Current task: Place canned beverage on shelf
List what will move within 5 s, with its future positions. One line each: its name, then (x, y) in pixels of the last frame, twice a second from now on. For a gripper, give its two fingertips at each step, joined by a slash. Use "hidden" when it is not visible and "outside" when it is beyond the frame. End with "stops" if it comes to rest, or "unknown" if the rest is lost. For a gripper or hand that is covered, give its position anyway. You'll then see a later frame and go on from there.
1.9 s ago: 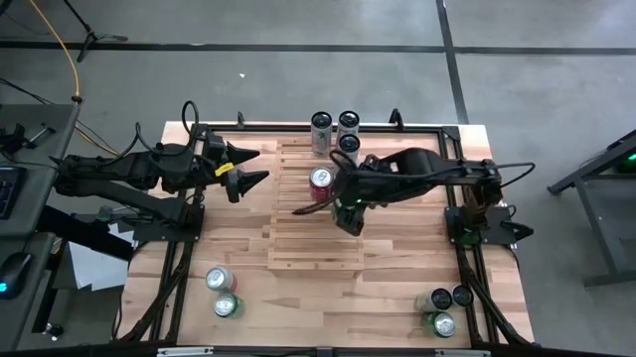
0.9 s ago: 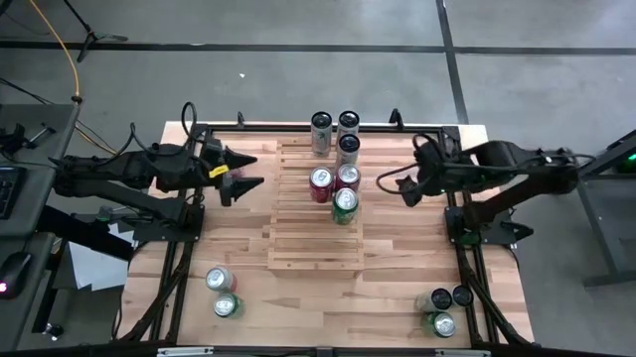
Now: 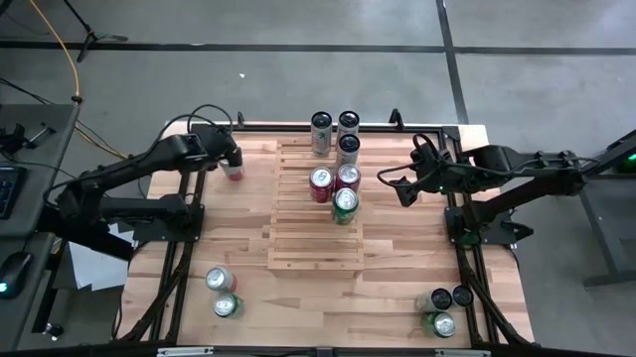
silver and pink can: (232, 168) (232, 168) (232, 170) (232, 166) (248, 175) (289, 210) (323, 238) (326, 240) (329, 241) (333, 239) (334, 236)
robot's left gripper: (206, 158)/(231, 156) (212, 155)/(236, 154) (217, 160)/(237, 161) (219, 148)/(234, 152) (239, 165)/(244, 177) (291, 203)/(293, 226) (320, 222)/(323, 245) (328, 221)/(331, 243) (328, 224)/(331, 250) (334, 220)/(336, 246) (335, 217)/(338, 243)
robot's right gripper: (390, 182)/(408, 168) (390, 182)/(408, 168) (390, 182)/(408, 168) (386, 185)/(402, 169) (376, 190)/(388, 171) (389, 184)/(402, 165) (403, 182)/(417, 163) (404, 182)/(417, 163) (400, 185)/(413, 166) stops

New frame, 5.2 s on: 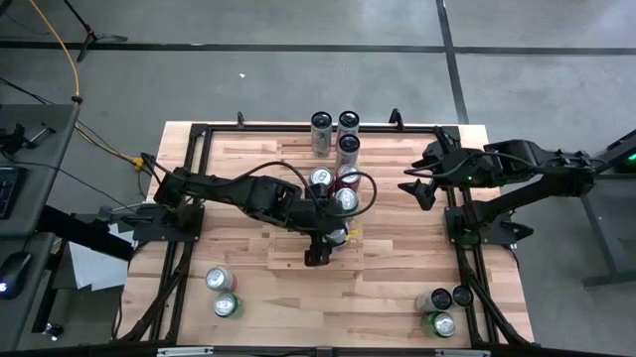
robot's left gripper: (336, 216)/(337, 243) (337, 211)/(339, 238) (334, 205)/(336, 234) (285, 158)/(297, 187) (244, 139)/(258, 166) (239, 145)/(249, 172) (241, 150)/(249, 177) stops
robot's right gripper: (398, 185)/(410, 167) (398, 185)/(410, 167) (398, 185)/(410, 167) (372, 212)/(373, 190) (334, 237)/(346, 210) (312, 238)/(333, 217) (312, 240)/(331, 218) (313, 236)/(331, 211) (316, 229)/(337, 208) (316, 233)/(335, 214) (316, 244)/(322, 225)

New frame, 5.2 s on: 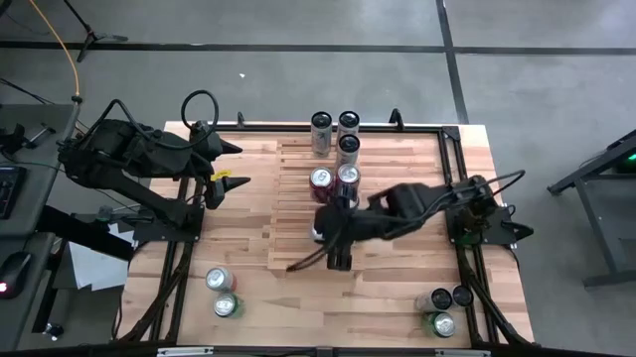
silver and pink can: (324, 232) (310, 236) (309, 236) (309, 236) (309, 236) (309, 235) (309, 235) (309, 235) (311, 235) (316, 235) (347, 238)
robot's left gripper: (242, 151)/(250, 178) (254, 177)/(252, 204) (259, 182)/(251, 207) (259, 182)/(252, 207) (259, 182)/(251, 207) (259, 175)/(253, 203) (260, 160)/(258, 190) (260, 160)/(258, 190) (260, 160)/(258, 191) (259, 161)/(257, 191) (259, 153)/(260, 183)
robot's right gripper: (317, 240)/(319, 220) (308, 243)/(300, 224) (310, 249)/(298, 233) (313, 253)/(297, 231) (307, 246)/(293, 221) (307, 235)/(305, 208) (302, 236)/(315, 211) (296, 236)/(310, 212) (297, 242)/(310, 218) (307, 244)/(311, 222) (347, 257)/(344, 234)

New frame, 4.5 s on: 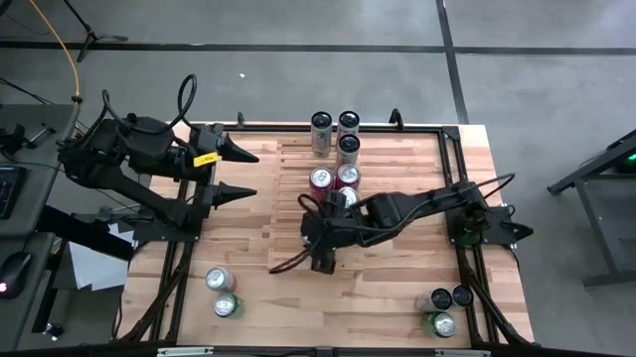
silver and pink can: (314, 235) (345, 237) (367, 241) (357, 235) (347, 233) stops
robot's left gripper: (259, 161)/(257, 191) (259, 155)/(259, 185) (260, 149)/(261, 178) (260, 141)/(263, 169) (260, 140)/(263, 169) (260, 140)/(263, 169) (259, 142)/(262, 173) (272, 168)/(274, 195) (246, 193)/(258, 204) (204, 258)/(227, 263) (200, 276)/(224, 280)
robot's right gripper: (305, 244)/(310, 221) (346, 258)/(343, 234) (361, 249)/(359, 225) (355, 244)/(350, 221) (343, 243)/(339, 221) (342, 244)/(338, 217) (339, 221)/(337, 192) (364, 192)/(371, 166) (370, 185)/(380, 163) (369, 180)/(381, 159) (370, 174)/(382, 152)

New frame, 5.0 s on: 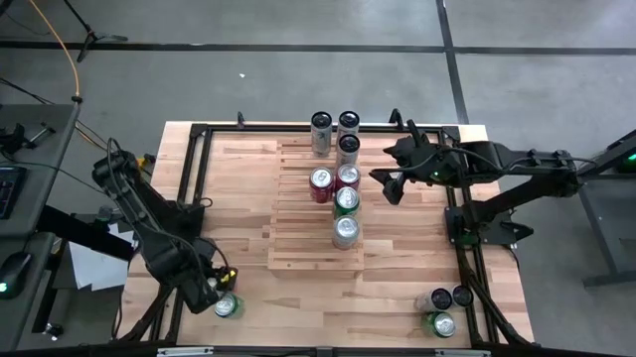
silver and pink can: (222, 280) (222, 280) (229, 258) (242, 221) (263, 187) (271, 214) (278, 238) (292, 236) (300, 233) (303, 224) (303, 206)
robot's left gripper: (199, 277)/(224, 281) (206, 279)/(230, 282) (211, 269)/(228, 275) (226, 226)/(230, 231) (250, 175)/(252, 204) (271, 186)/(270, 208) (277, 224)/(265, 245) (295, 226)/(280, 242) (298, 219)/(281, 240) (302, 214)/(287, 235) (278, 184)/(275, 212)

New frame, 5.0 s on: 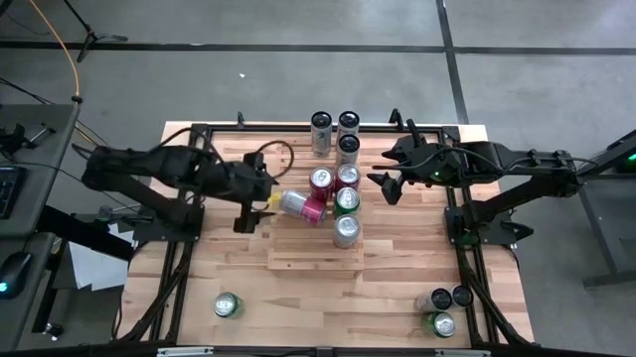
silver and pink can: (303, 206) (297, 203) (292, 201) (288, 198) (294, 197) (300, 196) (303, 196) (318, 184) (330, 157) (309, 157) (293, 162)
robot's left gripper: (278, 184)/(275, 212) (293, 190)/(285, 214) (293, 190)/(287, 211) (271, 174)/(267, 195) (289, 163)/(282, 176) (294, 169)/(288, 182) (295, 171)/(289, 184) (288, 157)/(287, 184) (258, 150)/(269, 174) (277, 147)/(276, 167) (291, 145)/(291, 166)
robot's right gripper: (367, 175)/(380, 156) (367, 177)/(379, 158) (366, 177)/(379, 158) (352, 183)/(356, 165) (318, 193)/(320, 179) (306, 202)/(309, 185) (299, 207)/(303, 192) (312, 198)/(315, 183) (333, 167)/(341, 147) (299, 169)/(305, 147) (291, 171)/(299, 149)

